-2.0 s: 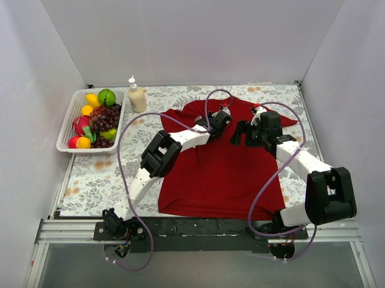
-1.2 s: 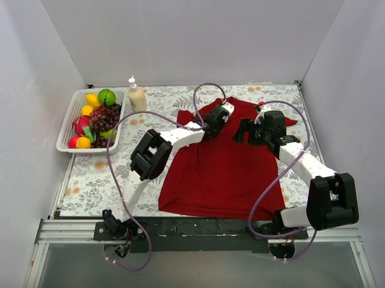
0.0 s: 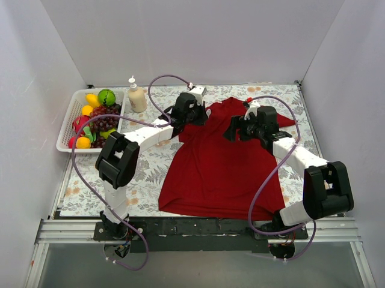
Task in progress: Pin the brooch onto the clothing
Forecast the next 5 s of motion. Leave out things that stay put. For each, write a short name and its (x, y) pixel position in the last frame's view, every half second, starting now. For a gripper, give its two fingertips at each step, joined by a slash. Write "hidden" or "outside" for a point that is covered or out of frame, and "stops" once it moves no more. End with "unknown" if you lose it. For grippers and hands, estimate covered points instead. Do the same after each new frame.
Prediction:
red T-shirt: (224, 161) (224, 166) (224, 169) (224, 172) stops
round silver brooch: (208, 112) hidden (205, 120) (204, 128) (203, 131) (202, 132) (201, 133) stops
robot's left gripper: (206, 117)/(207, 117) (200, 117)/(201, 117) (202, 127)/(203, 127) (201, 133)/(201, 134) (200, 135)/(200, 136) (199, 136)/(200, 137) (199, 137)/(199, 138) stops
robot's right gripper: (223, 134)/(236, 132) (218, 134)/(229, 126) (215, 134)/(222, 121) (207, 138)/(211, 123) (206, 139)/(208, 125) (202, 136)/(203, 127) (202, 137)/(202, 128) stops

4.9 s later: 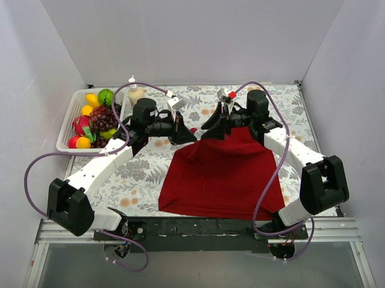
robot's left gripper: (197, 139)/(197, 139) (197, 139)/(197, 139) (197, 138)/(197, 138) (197, 138)/(197, 139) (197, 138)/(197, 138) (197, 137)/(197, 138) (197, 137)/(197, 138) (197, 137)/(197, 138) (197, 137)/(197, 137) (196, 135)/(197, 135) (194, 130)/(195, 131)
robot's right gripper: (201, 136)/(200, 129) (200, 137)/(199, 128) (198, 140)/(197, 130) (200, 138)/(199, 129) (200, 137)/(199, 130) (199, 136)/(198, 132) (199, 137)/(197, 131) (199, 137)/(198, 133) (199, 136)/(198, 134) (197, 133)/(197, 133) (195, 129)/(195, 128)

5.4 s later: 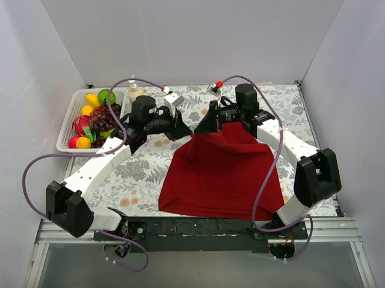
red T-shirt: (223, 172) (223, 173) (223, 173) (223, 173) (223, 173) (222, 172) (218, 168) (208, 159) stops
round silver brooch: (194, 128) (194, 130) (195, 131) (195, 131) (194, 133) hidden hidden hidden hidden (172, 101) (172, 101)
robot's left gripper: (192, 132)/(193, 133) (192, 134)/(192, 134) (193, 135)/(193, 135) (193, 133)/(194, 134) (191, 136)/(191, 137) (183, 123)/(184, 123) (174, 113)/(175, 113) (171, 100)/(171, 100) (162, 105)/(178, 100) (153, 124)/(170, 118) (142, 163)/(159, 153)
robot's right gripper: (194, 129)/(194, 129) (194, 130)/(194, 130) (196, 131)/(196, 131) (197, 130)/(197, 130) (205, 122)/(209, 111) (208, 134)/(215, 124) (213, 155)/(222, 150) (208, 149)/(219, 147) (210, 135)/(223, 131) (224, 144)/(240, 142) (245, 162)/(260, 165)

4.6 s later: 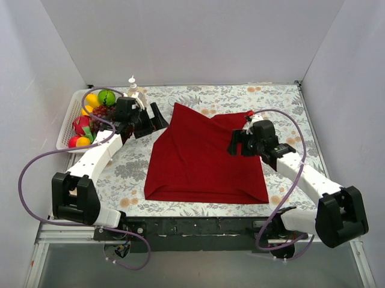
red T-shirt: (206, 158) (206, 158) (206, 158) (206, 158) (206, 158) (206, 152) (205, 127) (206, 111) (209, 102) (210, 91) (212, 79)
robot's left gripper: (151, 132)/(168, 124) (140, 170)/(158, 159) (136, 184)/(153, 170) (134, 196)/(150, 181) (151, 193)/(152, 191) (154, 171)/(154, 170) (156, 112)/(157, 112) (142, 54)/(142, 54) (125, 44)/(126, 43) (149, 44)/(150, 44) (130, 28)/(131, 28)
robot's right gripper: (228, 149)/(244, 149) (249, 164)/(264, 168) (259, 180)/(273, 186) (258, 189)/(269, 196) (256, 196)/(256, 196) (255, 173)/(255, 173) (253, 116)/(253, 116) (281, 68)/(281, 68) (304, 57)/(304, 57) (274, 44)/(274, 44) (301, 32)/(301, 32)

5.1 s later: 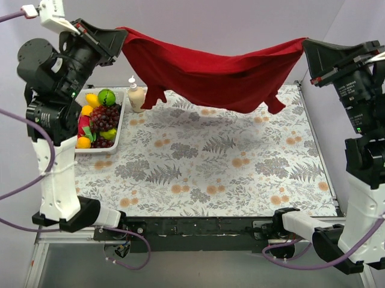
red T-shirt: (212, 76) (209, 80) (206, 85) (203, 89) (208, 102) (210, 91) (211, 73) (212, 56) (210, 74) (207, 105) (205, 135)
robot's left gripper: (123, 29)/(124, 29) (118, 37)/(119, 37) (136, 43)/(137, 43) (135, 34)/(136, 33) (114, 34)/(115, 34) (113, 37)/(114, 36) (138, 44)/(139, 44) (135, 19)/(136, 19) (137, 51)/(138, 51) (149, 146)/(149, 145) (149, 164)/(149, 163)
robot's right gripper: (305, 38)/(305, 38) (313, 43)/(313, 43) (285, 40)/(285, 40) (282, 31)/(282, 31) (307, 46)/(307, 46) (309, 48)/(309, 48) (274, 48)/(274, 48) (287, 8)/(287, 8) (285, 54)/(285, 54) (266, 141)/(266, 141) (264, 173)/(264, 173)

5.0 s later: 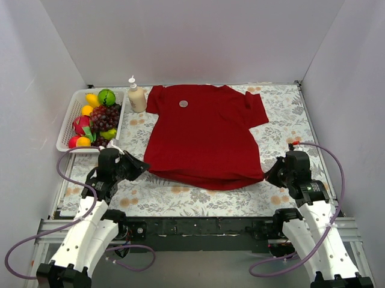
red T-shirt: (205, 135) (206, 142) (206, 147) (207, 150) (207, 150) (207, 150) (207, 150) (207, 150) (207, 150) (210, 148) (210, 148)
round silver brooch: (183, 104) (181, 110) (180, 114) (180, 114) (180, 114) (180, 114) (180, 114) (180, 114) (180, 114) (182, 113) (184, 113)
robot's left gripper: (149, 165)/(149, 165) (147, 179)/(147, 179) (143, 193)/(151, 184) (138, 184)/(152, 169) (142, 142)/(158, 130) (144, 114)/(157, 107) (153, 109)/(155, 108) (155, 109)/(155, 109) (153, 109)/(154, 109) (151, 110)/(160, 106) (149, 105)/(161, 100)
robot's right gripper: (265, 175)/(265, 175) (270, 187)/(270, 187) (271, 192)/(273, 193) (255, 179)/(273, 184) (246, 155)/(262, 161) (247, 117)/(264, 122) (260, 110)/(260, 110) (258, 110)/(258, 110) (265, 112)/(265, 112) (274, 116)/(274, 116) (276, 117)/(276, 117)

